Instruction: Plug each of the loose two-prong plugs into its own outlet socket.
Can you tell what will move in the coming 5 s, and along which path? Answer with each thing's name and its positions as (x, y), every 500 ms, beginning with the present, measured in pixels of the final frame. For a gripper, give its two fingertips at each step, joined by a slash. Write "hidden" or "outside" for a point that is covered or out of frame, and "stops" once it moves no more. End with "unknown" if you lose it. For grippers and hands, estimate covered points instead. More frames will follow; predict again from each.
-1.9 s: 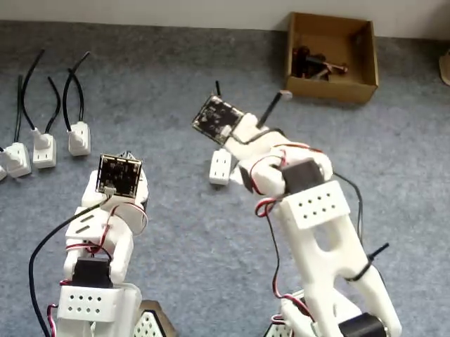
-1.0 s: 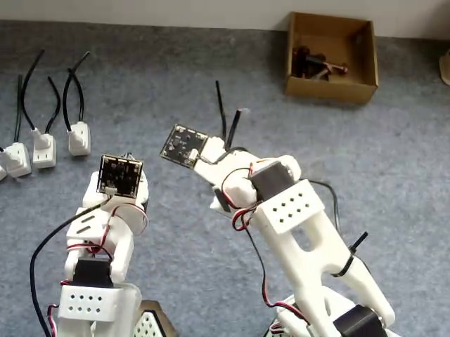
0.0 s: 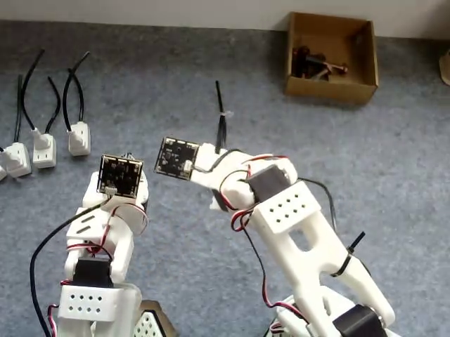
white plug with black cord: (221, 191) (222, 193) (223, 190) (222, 176) (220, 167) (219, 165) (217, 164) (215, 169) (212, 174) (216, 172) (219, 169)
left gripper: (126, 154)/(130, 154) (123, 154)/(127, 154) (118, 154)/(122, 154) (117, 154)/(121, 154) (116, 154)/(120, 154) (113, 154)/(117, 154) (110, 154)/(114, 154) (110, 154)/(114, 154) (110, 154)/(114, 154) (112, 154)/(116, 154) (114, 154)/(119, 154)
right gripper: (219, 199)/(223, 183) (221, 200)/(223, 185) (223, 197)/(223, 182) (221, 183)/(223, 168) (219, 174)/(222, 159) (217, 173)/(221, 158) (214, 172)/(220, 157) (212, 177)/(218, 161) (210, 182)/(215, 166) (212, 179)/(219, 164) (215, 177)/(223, 162)

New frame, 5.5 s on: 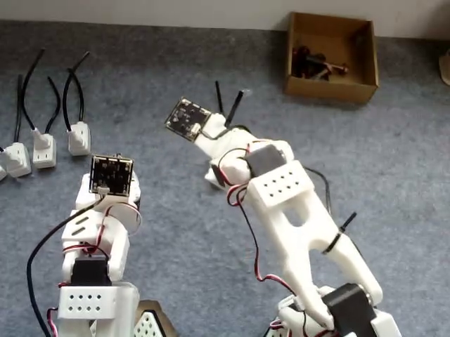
white plug with black cord: (222, 167) (255, 156) (240, 158) (235, 168) (230, 177) (227, 182) (231, 178) (235, 171) (231, 176) (238, 173) (244, 174)
left gripper: (117, 154)/(121, 154) (120, 157)/(124, 157) (120, 157)/(124, 157) (120, 157)/(124, 157) (120, 157)/(124, 157) (120, 157)/(124, 157) (120, 157)/(124, 157) (128, 165)/(133, 166) (144, 181)/(148, 184) (153, 194)/(157, 198) (153, 180)/(166, 195)
right gripper: (218, 174)/(226, 160) (247, 159)/(262, 152) (232, 157)/(249, 159) (228, 165)/(243, 171) (222, 174)/(238, 180) (219, 183)/(234, 181) (225, 184)/(237, 172) (229, 177)/(240, 165) (225, 182)/(236, 170) (232, 178)/(244, 167) (238, 179)/(250, 169)

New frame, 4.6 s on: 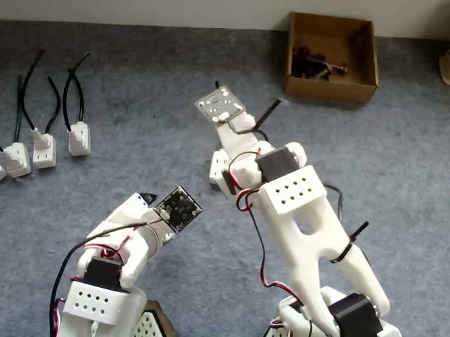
white outlet socket with black cord: (220, 167) (220, 167) (220, 167) (220, 167) (220, 167) (220, 167) (214, 166) (212, 179) (226, 189) (230, 192) (231, 192)
white plug with black cord: (239, 172) (244, 174) (249, 173) (265, 171) (287, 167) stops
left gripper: (155, 197)/(159, 201) (154, 179)/(171, 195) (165, 170)/(197, 185) (188, 154)/(222, 164) (204, 157)/(245, 167) (205, 163)/(243, 176) (204, 164)/(225, 170) (203, 173)/(222, 182) (219, 182)/(237, 193) (222, 183)/(240, 196) (219, 179)/(237, 193)
right gripper: (233, 178)/(245, 166) (238, 179)/(250, 169) (243, 178)/(256, 169) (257, 175)/(272, 167) (279, 170)/(295, 164) stops

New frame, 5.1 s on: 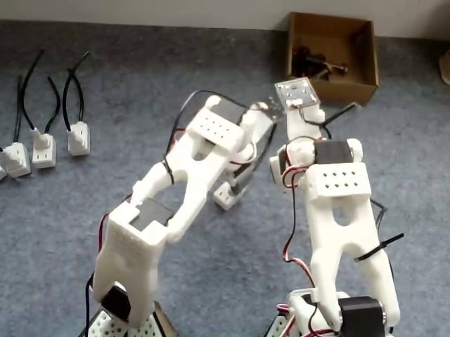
white plug with black cord: (290, 167) (276, 167) (249, 179) (232, 188) (229, 188) stops
left gripper: (218, 178)/(236, 192) (183, 165)/(201, 176) (134, 158)/(153, 164) (94, 163)/(113, 166) (63, 171)/(83, 171) (58, 171)/(77, 171) (58, 171)/(77, 170) (58, 171)/(77, 170) (59, 173)/(79, 172) stops
right gripper: (283, 170)/(298, 164) (269, 171)/(284, 163) (243, 184)/(256, 174) (227, 193)/(238, 182) (223, 194)/(234, 183) (218, 197)/(229, 184) (218, 195)/(230, 182) (220, 196)/(231, 184) (221, 197)/(232, 185) (221, 197)/(234, 183) (222, 198)/(240, 182)

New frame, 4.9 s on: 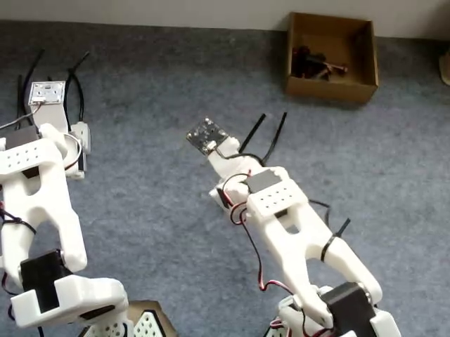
white outlet socket with black cord: (235, 190) (235, 190) (235, 190) (235, 190) (235, 190) (235, 190) (235, 190) (235, 190) (233, 186) (217, 164) (164, 128)
white plug with black cord: (226, 190) (226, 190) (226, 190) (226, 190) (226, 190) (226, 190) (226, 190) (226, 190) (226, 185) (211, 163) (159, 127)
left gripper: (60, 174)/(80, 173) (62, 173)/(84, 173) (97, 173)/(129, 181) (132, 173)/(174, 188) (175, 183)/(209, 205) (202, 188)/(230, 212) (212, 188)/(237, 209) (216, 185)/(238, 206) (219, 183)/(235, 199) (205, 164)/(217, 177) (154, 133)/(169, 144)
right gripper: (221, 197)/(238, 181) (229, 204)/(248, 187) (257, 216)/(294, 201) (285, 229)/(340, 216) (287, 234)/(327, 225) (292, 241)/(311, 237) (295, 244)/(304, 243) stops

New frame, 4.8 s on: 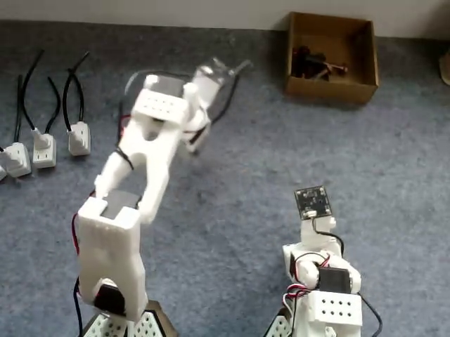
white outlet socket with black cord: (194, 138) (120, 114) (106, 125) (103, 138) (103, 143) stops
white plug with black cord: (189, 136) (115, 112) (101, 124) (98, 138) (98, 143) stops
left gripper: (183, 140)/(195, 153) (111, 122)/(129, 129) (96, 134)/(116, 137) (91, 144)/(112, 147) (81, 149)/(104, 152) (59, 154)/(85, 156) (61, 173)/(86, 175) (96, 211)/(115, 214) (117, 235)/(132, 239) (129, 249)/(141, 253) (131, 253)/(142, 256)

